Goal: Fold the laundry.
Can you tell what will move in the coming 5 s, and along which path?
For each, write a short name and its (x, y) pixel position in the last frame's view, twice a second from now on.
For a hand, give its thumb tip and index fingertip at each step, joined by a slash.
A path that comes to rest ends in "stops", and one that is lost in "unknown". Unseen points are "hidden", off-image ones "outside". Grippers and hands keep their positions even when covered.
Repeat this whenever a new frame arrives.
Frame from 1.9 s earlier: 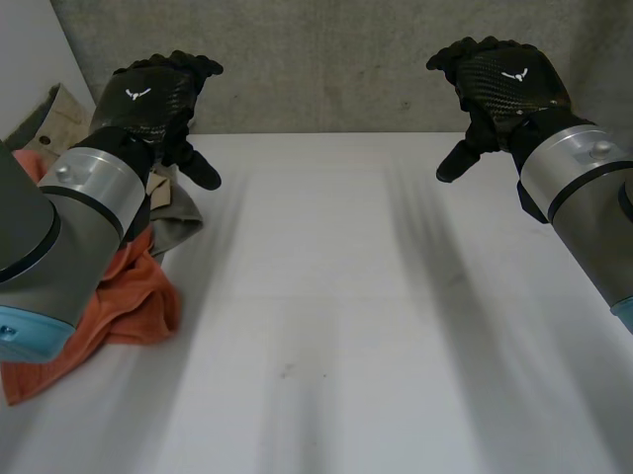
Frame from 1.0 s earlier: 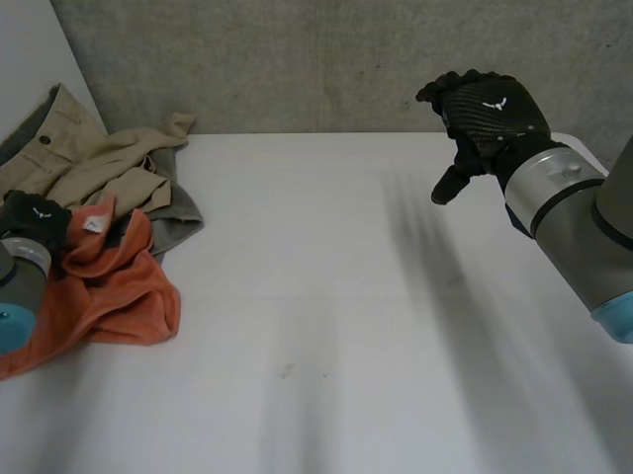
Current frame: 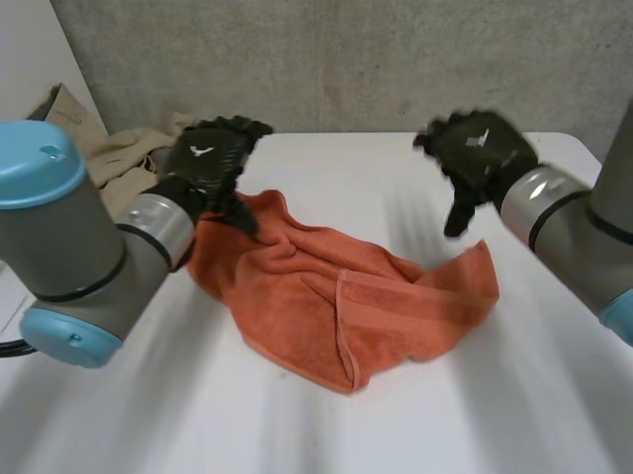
orange towel: (326, 284) (326, 284) (324, 283) (329, 283) (339, 284) (349, 286) (351, 232) (351, 163) (354, 125) (369, 205) (384, 275)
left robot hand: (253, 229)/(269, 130) (183, 250)/(207, 172) (157, 260)/(186, 203) (157, 255)/(185, 210) (154, 244)/(180, 204) (152, 232)/(175, 199) (139, 165)/(156, 139) (123, 84)/(133, 65) (114, 52)/(121, 35) (132, 213)/(155, 178) (150, 337)/(185, 289)
right robot hand: (451, 233)/(416, 142) (378, 301)/(336, 243) (375, 312)/(336, 273) (425, 294)/(391, 258) (479, 279)/(445, 243) (532, 265)/(500, 229) outside outside outside outside (631, 288)/(620, 251)

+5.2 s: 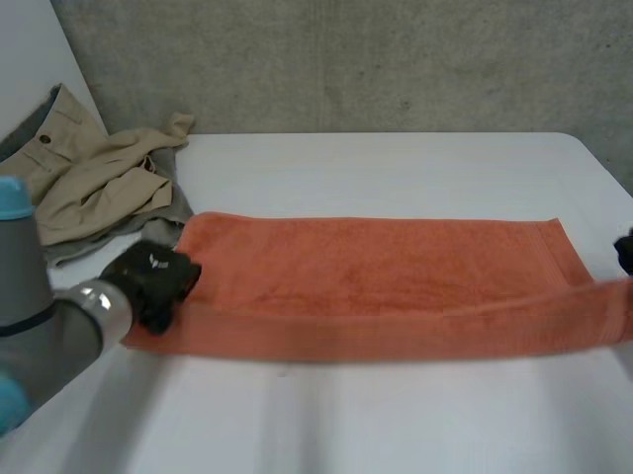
orange towel: (391, 286) (388, 252) (383, 257) (383, 257) (398, 257) (442, 268) (374, 270) stops
left robot hand: (158, 327)/(192, 280) (211, 217)/(224, 184) (214, 191)/(232, 122) (204, 254)/(217, 163) (197, 259)/(209, 169) (196, 258)/(208, 166) (198, 259)/(211, 168) (255, 271)/(277, 189) (313, 283)/(343, 209) (280, 251)/(306, 174) (298, 268)/(318, 191)
right robot hand: (631, 280)/(619, 249) (594, 231)/(573, 196) (591, 201)/(578, 132) (591, 290)/(563, 224) (609, 273)/(594, 242) (631, 188)/(626, 151) (293, 302)/(242, 259) (374, 315)/(335, 257) (455, 328)/(427, 255) (464, 316)/(442, 257) (471, 313)/(451, 257)

